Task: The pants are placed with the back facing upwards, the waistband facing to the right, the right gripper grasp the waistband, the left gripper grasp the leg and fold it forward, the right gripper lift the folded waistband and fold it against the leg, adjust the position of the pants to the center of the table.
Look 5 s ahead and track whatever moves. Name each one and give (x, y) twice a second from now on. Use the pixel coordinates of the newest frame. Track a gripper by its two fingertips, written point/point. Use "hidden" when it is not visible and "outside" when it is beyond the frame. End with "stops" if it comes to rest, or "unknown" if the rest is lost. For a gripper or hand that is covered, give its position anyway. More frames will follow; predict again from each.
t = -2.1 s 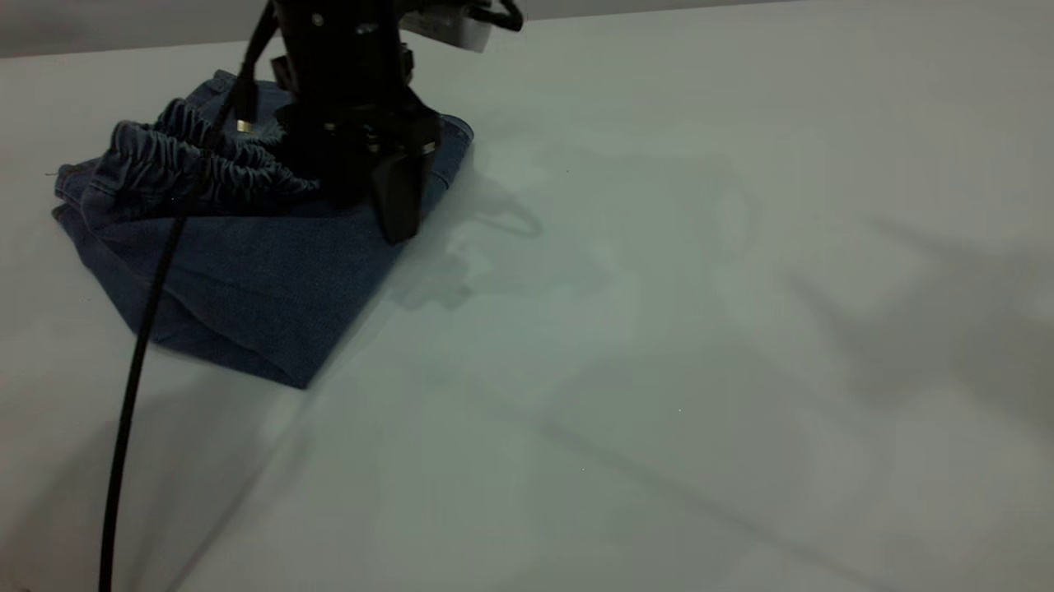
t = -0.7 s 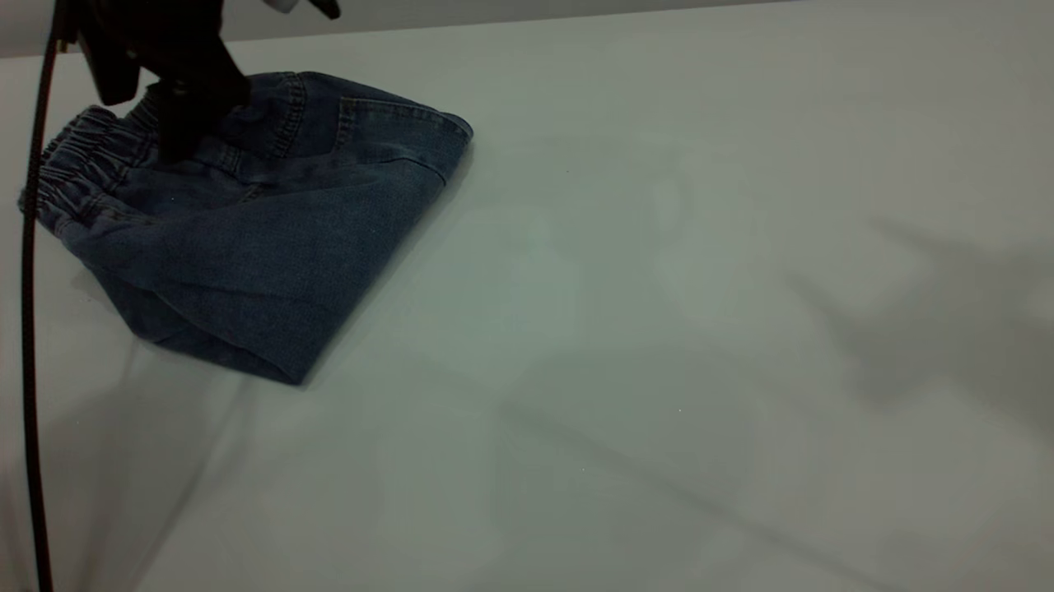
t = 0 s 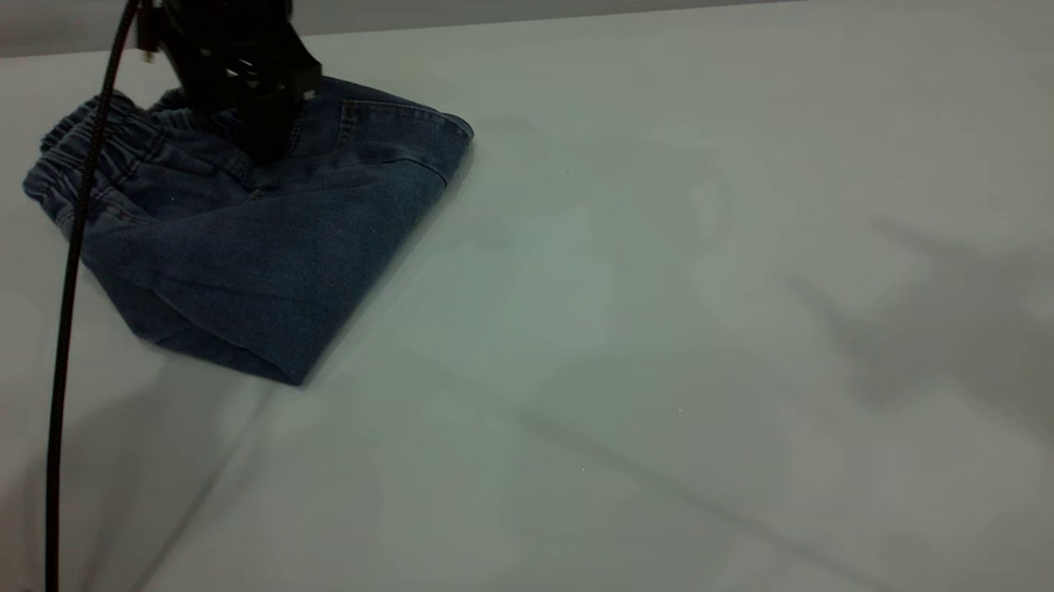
blue denim pants: (255, 219) (256, 219) (272, 222) (288, 225) (329, 227) (476, 249) (529, 263) (529, 263) (529, 263) (520, 266) (535, 261)
black robot gripper: (267, 164)/(209, 115) (325, 172)/(271, 126) (339, 196)/(285, 157) (354, 221)/(299, 189) (412, 225)/(351, 206) (575, 237)/(506, 220) (604, 243)/(544, 221) (538, 224)/(513, 189) (528, 253)/(509, 210) (546, 259)/(492, 211) (575, 252)/(499, 219)

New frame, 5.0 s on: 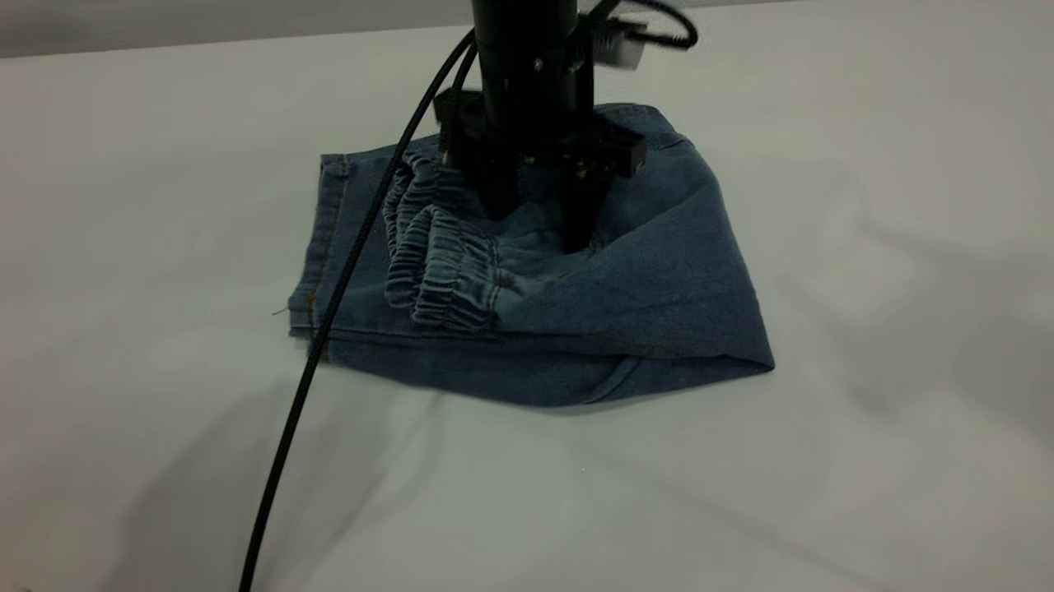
black robot gripper: (575, 252)/(499, 219) (594, 71)/(518, 40) outside outside outside outside outside outside outside outside outside

